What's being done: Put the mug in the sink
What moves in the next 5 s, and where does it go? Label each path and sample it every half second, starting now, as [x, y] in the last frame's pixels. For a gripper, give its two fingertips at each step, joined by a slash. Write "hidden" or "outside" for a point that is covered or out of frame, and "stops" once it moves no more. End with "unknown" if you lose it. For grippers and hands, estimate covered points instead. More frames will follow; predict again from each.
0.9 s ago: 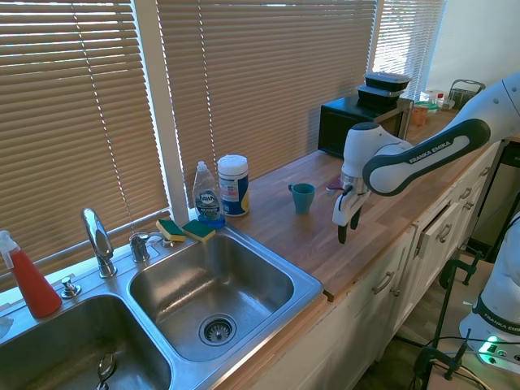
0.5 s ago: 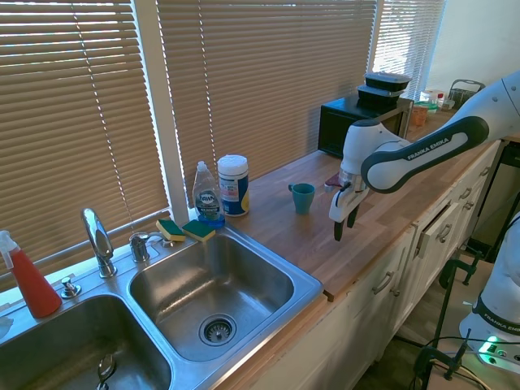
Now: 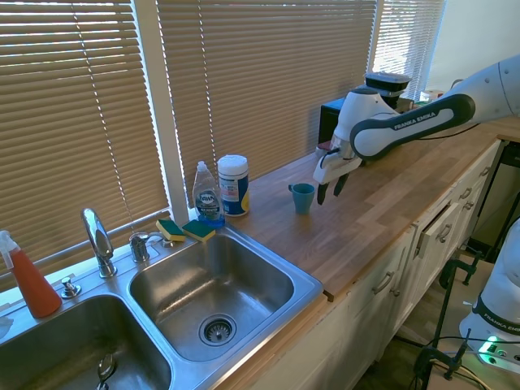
teal mug: [302, 198] [302, 198] [302, 198] [302, 198] [302, 198] [302, 198] [302, 198] [298, 197] [284, 197] [257, 212] [230, 237]
gripper: [337, 195]/[322, 203] [319, 180]/[301, 186] [304, 185]/[286, 191] [301, 195]/[283, 202] [302, 199]/[286, 205] [299, 201]/[291, 204] [297, 201]/[295, 202] [293, 195]/[292, 195] [276, 200]/[276, 200] [256, 211]/[255, 212] [217, 251]/[217, 251]

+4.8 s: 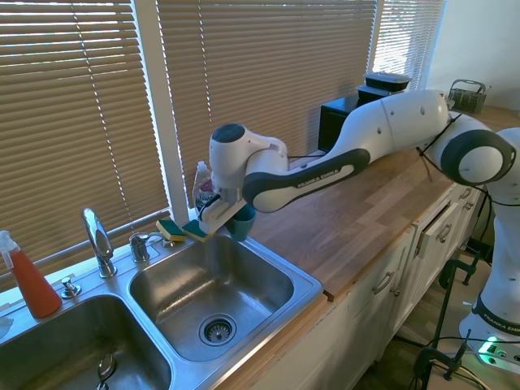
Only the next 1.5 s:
teal mug: [240, 222] [215, 260] [213, 277] [213, 292]
gripper: [229, 233]/[229, 234] [210, 268]/[210, 268] [205, 290]/[204, 290] [207, 303]/[206, 303]

